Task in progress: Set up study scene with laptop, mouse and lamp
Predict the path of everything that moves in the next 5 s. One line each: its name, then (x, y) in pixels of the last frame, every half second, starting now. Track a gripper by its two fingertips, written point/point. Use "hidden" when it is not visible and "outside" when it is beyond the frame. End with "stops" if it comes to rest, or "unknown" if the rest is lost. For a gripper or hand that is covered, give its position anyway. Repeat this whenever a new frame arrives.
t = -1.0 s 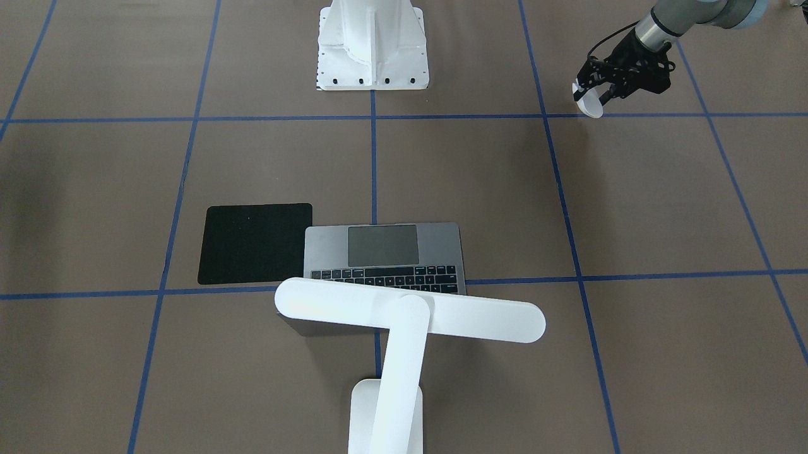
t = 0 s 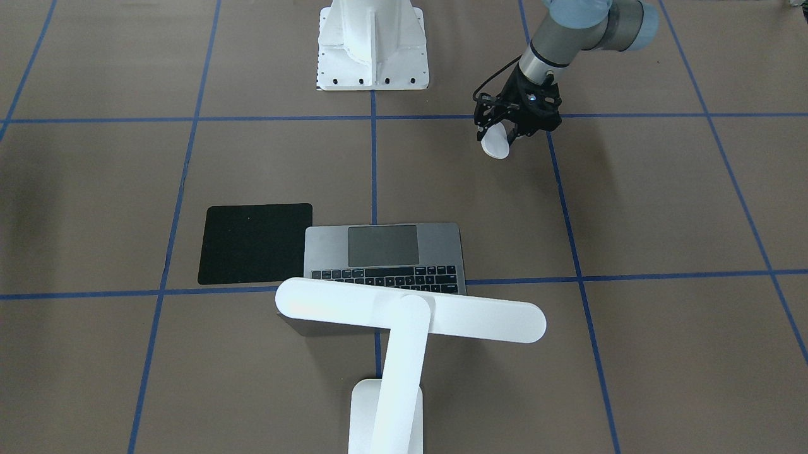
white computer mouse: (496, 140) (428, 164) (360, 189) (303, 215) (277, 242) (264, 256) (256, 248) (249, 236) (251, 241) stops
robot's left gripper: (503, 146)/(478, 140) (445, 164)/(417, 159) (377, 185)/(348, 181) (320, 210)/(289, 208) (295, 245)/(264, 242) (283, 259)/(252, 256) (273, 251)/(242, 249) (267, 235)/(236, 236) (270, 234)/(239, 236) (276, 237)/(240, 238) (272, 236)/(224, 235)

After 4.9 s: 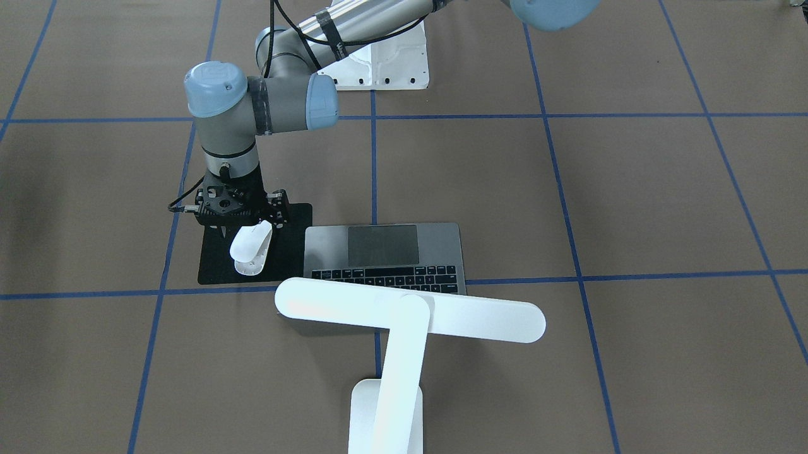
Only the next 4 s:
robot's left gripper: (275, 235)/(227, 235) (319, 228)/(268, 226) (479, 217)/(429, 207) (661, 220)/(611, 207) (806, 226)/(750, 212) outside/(779, 208) outside/(777, 207) outside/(781, 203) outside/(781, 198)

